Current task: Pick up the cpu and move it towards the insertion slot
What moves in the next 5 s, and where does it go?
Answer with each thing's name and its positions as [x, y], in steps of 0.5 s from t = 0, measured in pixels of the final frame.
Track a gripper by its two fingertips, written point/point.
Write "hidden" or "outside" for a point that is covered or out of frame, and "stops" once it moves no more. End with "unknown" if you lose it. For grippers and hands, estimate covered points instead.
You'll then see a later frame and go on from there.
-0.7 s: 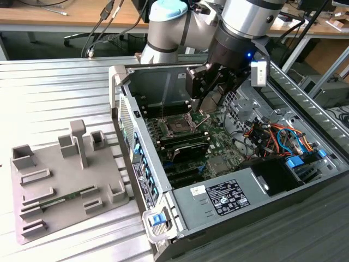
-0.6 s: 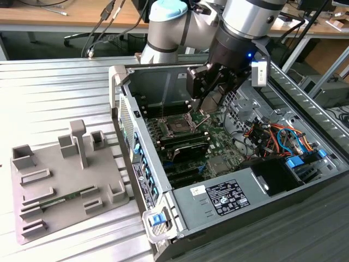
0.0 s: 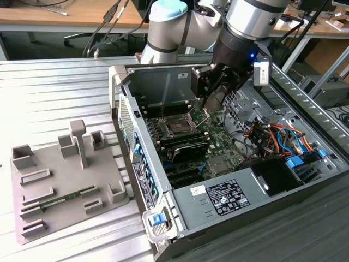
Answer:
gripper: [217, 103]/[200, 106] [220, 103]/[205, 107] [224, 105]/[209, 108] [225, 105]/[209, 107] [223, 104]/[208, 106] [222, 102]/[207, 105] [219, 100]/[204, 102] [216, 97]/[201, 99] [214, 96]/[200, 98] [212, 94]/[197, 95] [210, 92]/[196, 94]

